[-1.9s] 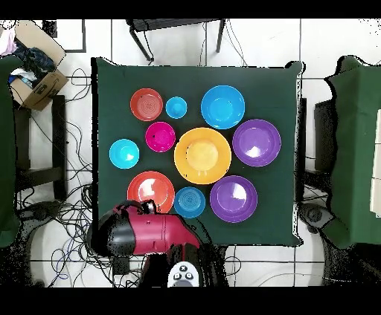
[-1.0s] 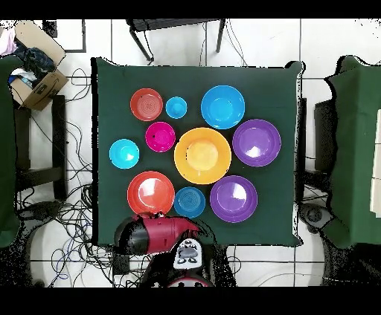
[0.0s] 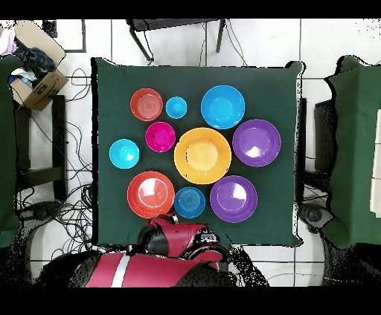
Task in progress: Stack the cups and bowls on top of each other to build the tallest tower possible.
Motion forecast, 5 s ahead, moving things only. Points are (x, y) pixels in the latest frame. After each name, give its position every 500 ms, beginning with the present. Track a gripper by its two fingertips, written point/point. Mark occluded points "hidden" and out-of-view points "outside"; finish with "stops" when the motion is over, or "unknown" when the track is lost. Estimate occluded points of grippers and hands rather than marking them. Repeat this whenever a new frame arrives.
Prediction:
gripper: (161, 217)/(171, 214) (163, 216)/(173, 214) (165, 215)/(176, 213) (166, 209)/(177, 207) (164, 199)/(175, 198) (165, 194)/(177, 194) (166, 195)/(177, 197) (164, 197)/(174, 199) (160, 198)/(170, 201) (155, 204)/(166, 207) (153, 206)/(164, 209)

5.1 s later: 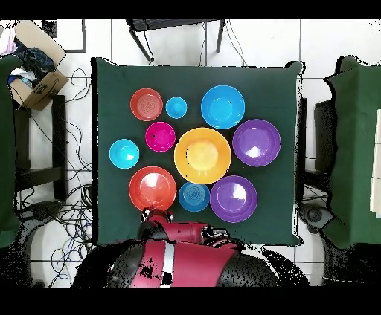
large red bowl: (153, 190) (146, 193) (139, 199) (136, 198) (136, 194) (141, 189) (141, 180) (130, 171) (130, 174) (147, 178) (163, 176)
gripper: (152, 206)/(162, 208) (149, 206)/(160, 208) (151, 206)/(160, 208) (153, 204)/(157, 204) (156, 201)/(158, 202) (160, 198)/(160, 198) (162, 189)/(162, 189) (151, 178)/(151, 178) (152, 183)/(152, 183) (168, 189)/(168, 189) (185, 190)/(185, 190)

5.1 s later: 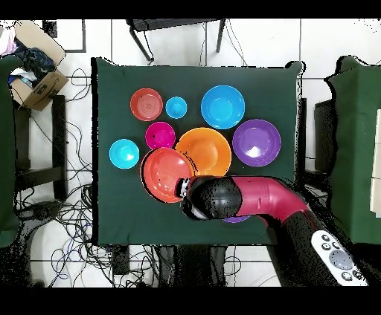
large red bowl: (168, 175) (174, 157) (182, 147) (190, 149) (195, 150) (200, 153) (206, 156) (205, 153) stops
gripper: (189, 187)/(189, 187) (198, 164)/(198, 164) (207, 153)/(207, 153) (215, 155)/(215, 155) (220, 154)/(220, 154) (223, 156)/(223, 156) (230, 156)/(230, 156) (228, 154)/(228, 154) (221, 154)/(232, 152) (221, 154)/(232, 152) (233, 152)/(243, 149)

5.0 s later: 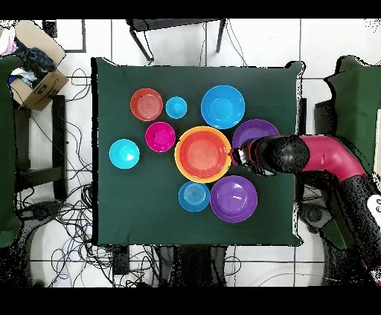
gripper: (233, 152)/(243, 149) (243, 147)/(253, 141) (232, 122)/(242, 115) (194, 106)/(204, 98) (167, 107)/(177, 99) (170, 114)/(180, 107) (176, 119)/(185, 112) (170, 121)/(179, 114) (163, 120)/(172, 112) (163, 121)/(172, 114) (161, 124)/(170, 117)

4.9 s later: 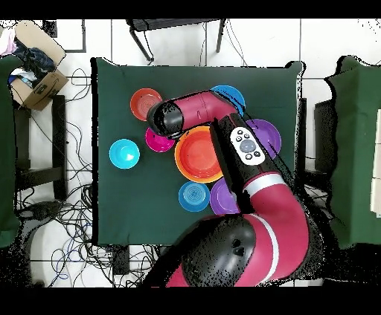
small red bowl: (146, 105) (146, 105) (145, 96) stops
small pink bowl: (160, 137) (160, 137) (155, 129) (159, 123) (161, 120) (159, 118) (159, 119) (163, 124) stops
gripper: (161, 123)/(170, 116) (160, 126)/(169, 119) (165, 119)/(167, 118) (168, 111)/(168, 111) (171, 107)/(171, 107) (168, 106)/(168, 106) (169, 107)/(169, 107) (171, 113)/(171, 113) (171, 118)/(171, 118) (164, 119)/(173, 112) (163, 119)/(172, 112)

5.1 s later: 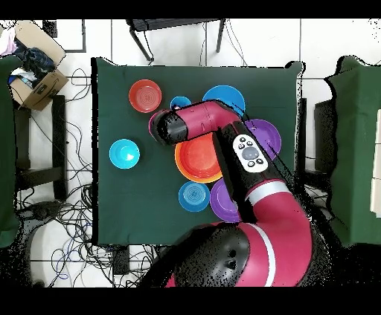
small blue cup: (180, 107) (180, 103) (179, 100) (177, 100) (177, 101) (177, 101) (178, 104) (181, 108) (177, 108) (177, 106) hidden
gripper: (163, 118)/(172, 111) (163, 114)/(172, 107) (167, 115)/(176, 108) (170, 116)/(179, 110) (170, 116)/(179, 110) (169, 116)/(179, 109) (166, 118)/(176, 112) (165, 123)/(174, 117) (172, 114)/(172, 114) (173, 113)/(173, 113) (176, 117)/(176, 117)

